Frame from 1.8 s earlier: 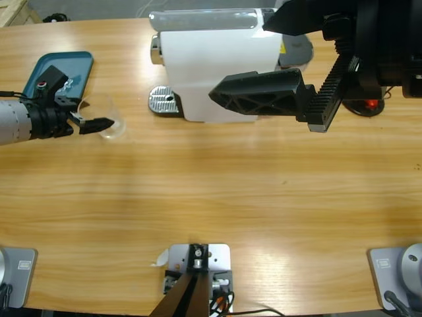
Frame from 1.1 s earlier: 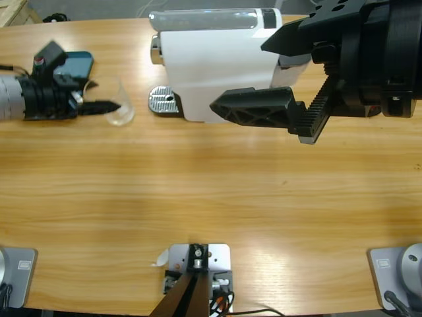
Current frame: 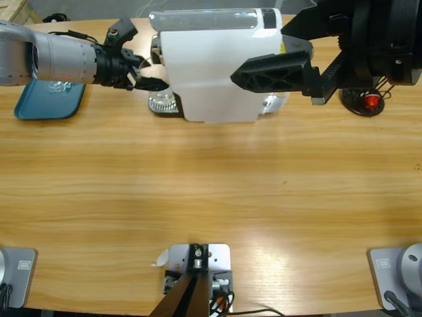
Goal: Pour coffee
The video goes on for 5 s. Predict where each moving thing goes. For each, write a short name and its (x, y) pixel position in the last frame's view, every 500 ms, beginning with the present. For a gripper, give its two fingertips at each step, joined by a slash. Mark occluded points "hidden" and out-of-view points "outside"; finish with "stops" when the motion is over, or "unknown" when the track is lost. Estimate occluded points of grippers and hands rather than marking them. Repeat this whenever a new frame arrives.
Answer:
robot's left gripper: (154, 72)/(154, 72) (144, 62)/(164, 92) (108, 36)/(134, 65) (38, 99)/(66, 122) (35, 106)/(63, 130) (35, 107)/(63, 130) (35, 108)/(64, 130) (36, 108)/(64, 131) (38, 110)/(66, 133) (41, 105)/(68, 128) (51, 95)/(75, 122)
robot's right gripper: (256, 70)/(304, 27) (255, 77)/(304, 31) (303, 2)/(305, 0) outside outside outside outside outside (278, 4)/(278, 4) outside (290, 122)/(318, 88)

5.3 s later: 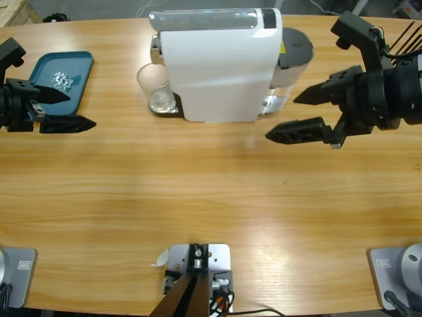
robot's left gripper: (53, 94)/(77, 123) (59, 92)/(80, 124) (60, 95)/(81, 127) (62, 99)/(83, 131) (64, 96)/(85, 128) (64, 96)/(86, 127) (64, 95)/(86, 127) (65, 96)/(86, 128) (65, 94)/(86, 126) stops
robot's right gripper: (285, 134)/(311, 99) (290, 142)/(315, 105) (290, 142)/(315, 105) (286, 144)/(311, 107) (284, 145)/(309, 108) (284, 146)/(309, 109) stops

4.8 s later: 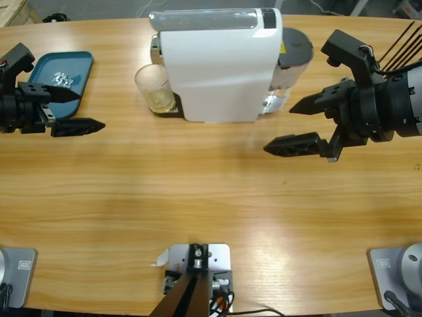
clear glass cup: (156, 88) (156, 88) (156, 88) (156, 88) (156, 88) (156, 88) (151, 86) (108, 75) (40, 61) (45, 72) (45, 72)
robot's left gripper: (65, 93)/(87, 125) (65, 93)/(87, 124) (73, 83)/(95, 113) (116, 68)/(137, 96) (135, 65)/(153, 92) (144, 75)/(152, 88) (144, 76)/(151, 85) (91, 61)/(101, 69) (17, 49)/(30, 51) (14, 64)/(48, 67) outside/(24, 60)
robot's right gripper: (283, 149)/(307, 110) (283, 149)/(307, 110) (283, 150)/(307, 111) (281, 151)/(304, 113) (276, 155)/(300, 118) (275, 157)/(298, 120) (275, 157)/(298, 121) (272, 158)/(295, 123) (270, 161)/(293, 126) (269, 161)/(292, 126) (267, 150)/(291, 115)

